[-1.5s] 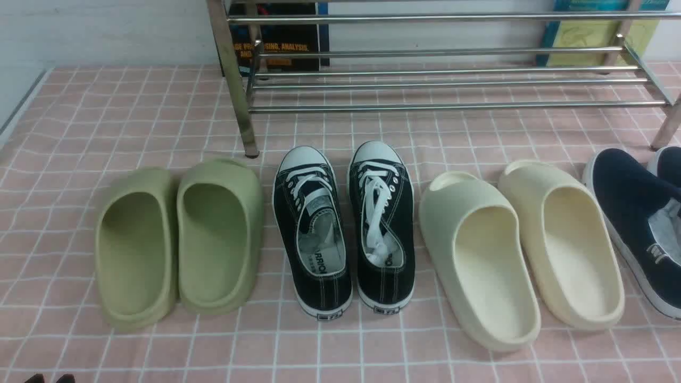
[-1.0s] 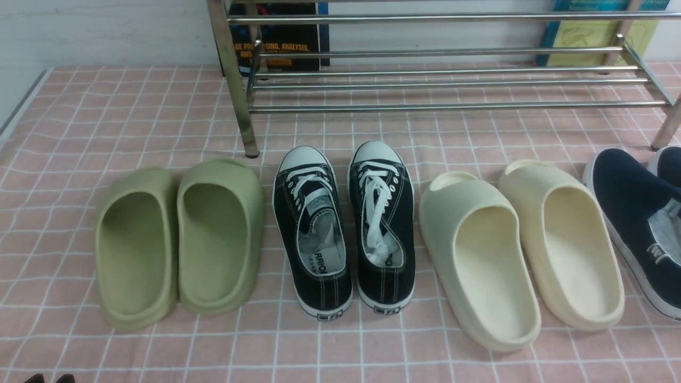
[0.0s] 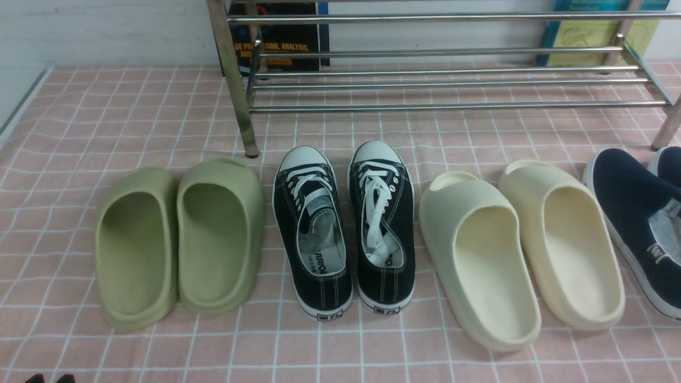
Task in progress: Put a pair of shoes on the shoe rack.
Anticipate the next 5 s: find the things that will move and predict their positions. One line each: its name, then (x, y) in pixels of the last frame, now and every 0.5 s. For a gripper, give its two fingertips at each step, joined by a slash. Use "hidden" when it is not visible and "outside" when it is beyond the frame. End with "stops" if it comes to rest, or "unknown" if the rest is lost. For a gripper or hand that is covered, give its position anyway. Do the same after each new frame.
navy canvas shoe: (642, 229) (642, 229) (642, 229) (642, 229) (642, 229) (639, 212) (631, 172) (600, 116) (573, 87) stops
right gripper: outside outside outside outside (651, 231)/(675, 225) (626, 234)/(657, 230) (615, 192)/(633, 188) (583, 131)/(595, 127) (557, 95)/(572, 90) (556, 83)/(581, 78) (571, 98)/(594, 93)

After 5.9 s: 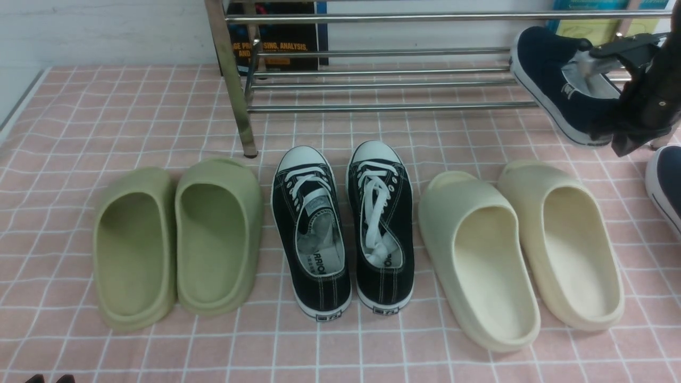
navy canvas shoe: (671, 191) (671, 191) (671, 191) (670, 185) (666, 138) (658, 85) (645, 84) (636, 84) stops
right gripper: (618, 154)/(625, 152) outside outside (671, 216)/(680, 215) outside (667, 108)/(674, 103) (637, 103)/(647, 98) (617, 93)/(634, 89) (609, 86)/(634, 82) (602, 111)/(620, 109) (595, 137)/(605, 136)

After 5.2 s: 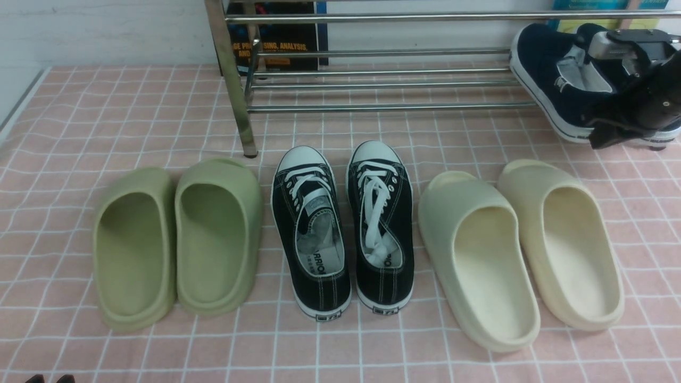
right gripper: (592, 147)/(599, 147) (672, 159)/(679, 163) (676, 136)/(680, 138) outside outside outside outside outside outside outside outside

